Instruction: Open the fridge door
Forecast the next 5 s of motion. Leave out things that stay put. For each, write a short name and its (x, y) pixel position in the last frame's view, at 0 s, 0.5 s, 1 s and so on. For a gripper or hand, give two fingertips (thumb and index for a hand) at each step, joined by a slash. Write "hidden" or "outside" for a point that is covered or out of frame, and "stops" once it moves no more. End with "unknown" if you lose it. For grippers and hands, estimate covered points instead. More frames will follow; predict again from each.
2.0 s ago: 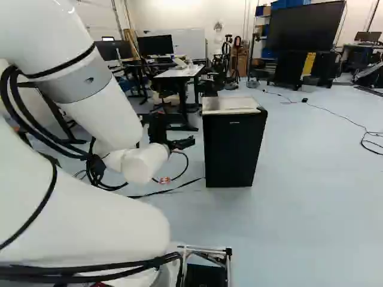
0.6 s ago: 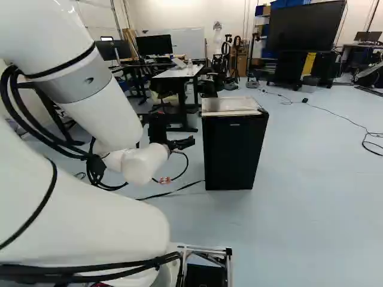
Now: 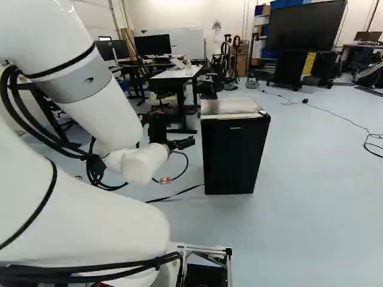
robot's right gripper: (165, 137)/(191, 137) (165, 137)/(191, 137) (165, 137)/(191, 137) (165, 137)/(191, 137) (164, 133)/(190, 134) (165, 128)/(189, 130) (169, 124)/(191, 128) (177, 121)/(197, 128) (185, 119)/(203, 130) (192, 121)/(207, 134) (193, 123)/(206, 139)

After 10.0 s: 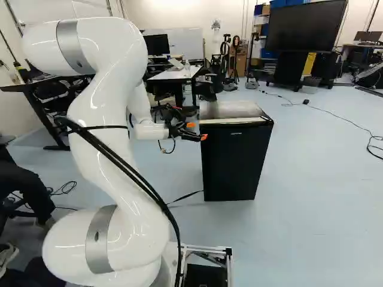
black mini fridge door: (233, 162) (233, 162) (233, 162) (234, 164) (237, 169) (242, 174) (247, 178) (250, 179) (249, 179) (248, 179) (256, 181)
robot's right gripper: (195, 126)/(208, 137) (197, 127)/(209, 138) (199, 127)/(211, 138) (203, 131)/(214, 144) (210, 142)/(219, 157) (219, 158)/(222, 179) (224, 169)/(222, 193) (227, 166)/(226, 191) (233, 161)/(230, 185) (246, 158)/(240, 182) (260, 158)/(251, 182)

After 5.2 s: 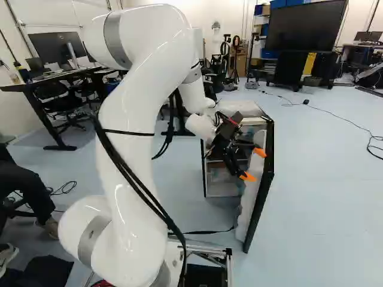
black mini fridge door: (259, 182) (268, 185) (275, 186) (281, 187) stops
human hand: outside outside outside outside outside outside outside outside (18, 158)/(21, 163) (28, 167)/(34, 171) (25, 167)/(29, 172)
robot's right gripper: (265, 158)/(256, 182) (279, 159)/(267, 182) (294, 159)/(279, 182) (300, 159)/(284, 183) (292, 160)/(280, 185) (279, 156)/(274, 181) (266, 151)/(267, 175) (256, 148)/(262, 171) (255, 146)/(262, 169) (250, 141)/(260, 163) (241, 135)/(255, 154)

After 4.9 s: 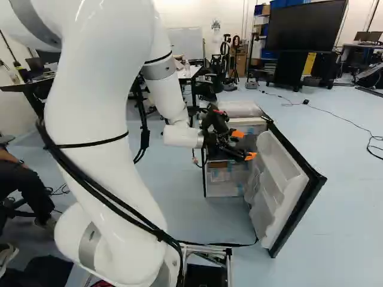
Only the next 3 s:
robot's right gripper: (244, 136)/(257, 156) (230, 129)/(248, 146) (211, 126)/(232, 137) (192, 127)/(216, 134) (178, 131)/(204, 135) (169, 134)/(195, 136) (165, 137)/(191, 137)

